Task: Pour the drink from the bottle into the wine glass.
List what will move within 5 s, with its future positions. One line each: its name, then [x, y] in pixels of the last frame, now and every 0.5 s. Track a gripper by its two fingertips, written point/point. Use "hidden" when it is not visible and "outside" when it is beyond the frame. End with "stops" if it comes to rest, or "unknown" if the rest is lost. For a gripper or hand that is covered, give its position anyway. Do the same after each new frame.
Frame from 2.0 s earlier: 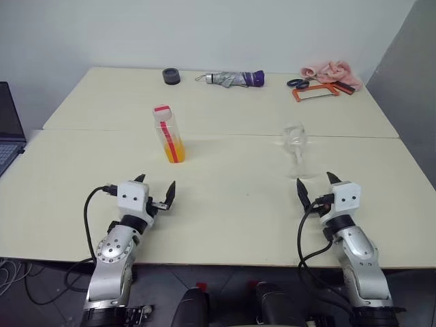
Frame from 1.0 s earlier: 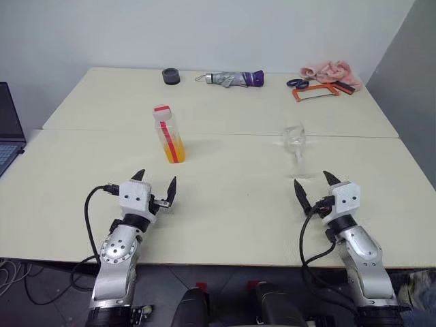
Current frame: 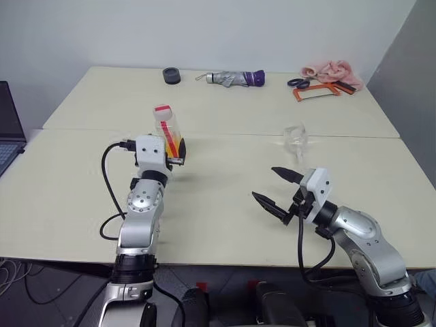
clear bottle of orange drink: [170, 136] [170, 136] [170, 136] [170, 136] [171, 136] [183, 138] [205, 145] [231, 158] [251, 170] stops
bottle cap with red stripe: [162, 112] [162, 112] [162, 112] [163, 112] [165, 112] [177, 114] [200, 121] [229, 134] [253, 149] stops
left gripper: [151, 134]/[183, 138] [151, 127]/[182, 131] [154, 120]/[186, 123] [156, 117]/[187, 120] [159, 118]/[185, 120] [174, 121]/[191, 125] [201, 128]/[216, 134] [236, 140]/[245, 152] [261, 156]/[264, 174] stops
right gripper: [251, 191]/[271, 168] [247, 191]/[265, 166] [244, 191]/[262, 165] [243, 190]/[261, 165] [243, 190]/[261, 164] [246, 189]/[264, 164] [253, 189]/[273, 165] [260, 190]/[280, 165] [237, 162]/[261, 136] [240, 153]/[255, 138] [238, 158]/[249, 141]

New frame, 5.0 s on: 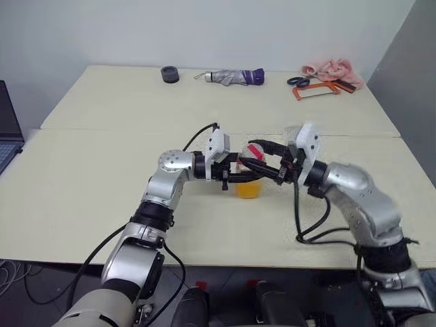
clear bottle of orange drink: [250, 172] [254, 172] [252, 169] [250, 170] [245, 174] [253, 170] [261, 164] [261, 165] [250, 170] stops
bottle cap with red stripe: [253, 152] [255, 150] [254, 147] [252, 147] [248, 151] [257, 149] [266, 144] [266, 145] [255, 149] stops
left gripper: [261, 159]/[264, 176] [263, 157]/[266, 174] [262, 154]/[265, 170] [261, 155]/[264, 172] [257, 160]/[259, 176] [264, 156]/[266, 174] [272, 151]/[274, 168] [273, 153]/[274, 170] [262, 158]/[263, 174] stops
right gripper: [238, 158]/[249, 141] [239, 165]/[255, 138] [232, 149]/[260, 131] [238, 146]/[253, 135] [234, 157]/[242, 138] [240, 155]/[262, 129] [242, 145]/[272, 131] [249, 136]/[271, 129] [238, 144]/[253, 134] [235, 157]/[246, 130] [243, 152]/[264, 123]

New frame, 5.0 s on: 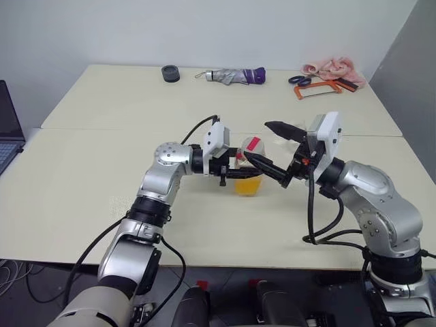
right gripper: [243, 152]/[264, 123] [236, 151]/[260, 122] [239, 153]/[263, 125] [251, 157]/[274, 130] [243, 160]/[266, 131] [234, 154]/[257, 125] [236, 156]/[259, 128] [236, 157]/[258, 129] [236, 159]/[258, 131] [235, 161]/[257, 133] [238, 160]/[260, 132]

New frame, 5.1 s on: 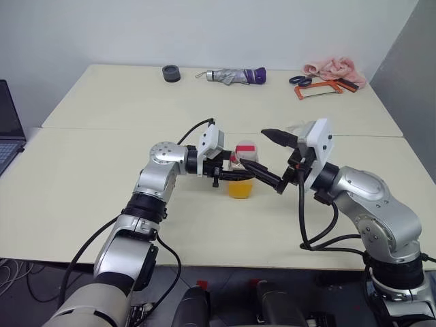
clear bottle of orange drink: [243, 172] [244, 172] [245, 172] [245, 172] [245, 171] [242, 170] [222, 163] [184, 146] [150, 132] [135, 132] [134, 132]
bottle cap with red stripe: [246, 150] [247, 150] [249, 151] [249, 150] [249, 149] [275, 160] [315, 186] [319, 200] [323, 212] hidden hidden
left gripper: [254, 157]/[256, 175] [256, 158]/[258, 175] [258, 158]/[260, 176] [258, 158]/[260, 176] [258, 158]/[260, 175] [254, 156]/[257, 173] [230, 148]/[236, 162] [184, 131]/[197, 139] [142, 116]/[160, 121] [123, 117]/[144, 120] [119, 130]/[150, 133]
right gripper: [239, 159]/[261, 131] [242, 154]/[264, 128] [240, 156]/[260, 130] [235, 161]/[250, 136] [236, 154]/[247, 136] [263, 164]/[274, 149] [288, 178]/[302, 166] [252, 173]/[268, 153] [217, 170]/[235, 144] [197, 178]/[213, 151] [201, 183]/[217, 157]

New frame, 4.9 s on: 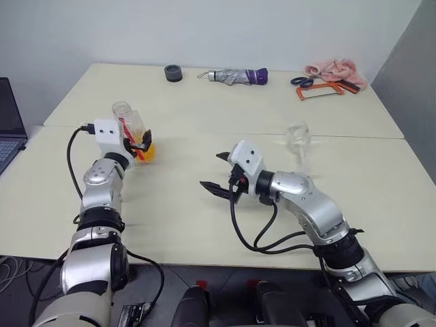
clear bottle of orange drink: [134, 132] [134, 132] [134, 132] [133, 132] [132, 133] [130, 133] [129, 134] [126, 135] stops
clear wine glass: [300, 149] [300, 149] [300, 149] [301, 149] [302, 149] [304, 149] [298, 146] [264, 106] [269, 114] [269, 134] [260, 144]
left gripper: [119, 126]/[150, 129] [121, 144]/[153, 149] [152, 164]/[177, 175] [199, 171]/[215, 193] [210, 174]/[222, 199] [221, 177]/[230, 206] [223, 175]/[232, 204] [215, 166]/[226, 193] [191, 150]/[208, 172] [188, 155]/[203, 176] [183, 155]/[199, 177]
right gripper: [200, 182]/[216, 155] [206, 189]/[223, 162] [241, 169]/[255, 152] [280, 136]/[289, 132] [288, 149]/[294, 140] [297, 161]/[299, 147] [301, 160]/[304, 151] [260, 129]/[267, 125] [260, 136]/[268, 134] [258, 152]/[267, 150] [246, 159]/[254, 157]

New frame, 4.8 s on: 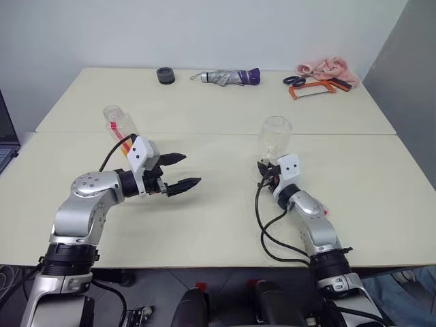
clear wine glass: [272, 146] [241, 141] [228, 143] [224, 144] [224, 144] [225, 144] [226, 144] stops
left gripper: [187, 157]/[202, 178] [178, 153]/[195, 174] [174, 151]/[192, 172] [174, 147]/[192, 169] [174, 147]/[195, 169] [147, 162]/[174, 173] [121, 162]/[152, 166] [109, 148]/[141, 151] [112, 141]/[144, 144] [114, 133]/[146, 136] [120, 128]/[145, 131]
right gripper: [258, 161]/[266, 159] [228, 155]/[236, 153] [217, 162]/[229, 156] [213, 171]/[229, 158] [225, 183]/[243, 166] [235, 203]/[252, 178] [233, 211]/[248, 182] [227, 206]/[241, 175] [226, 211]/[239, 179] [225, 216]/[237, 183] [224, 219]/[236, 185]

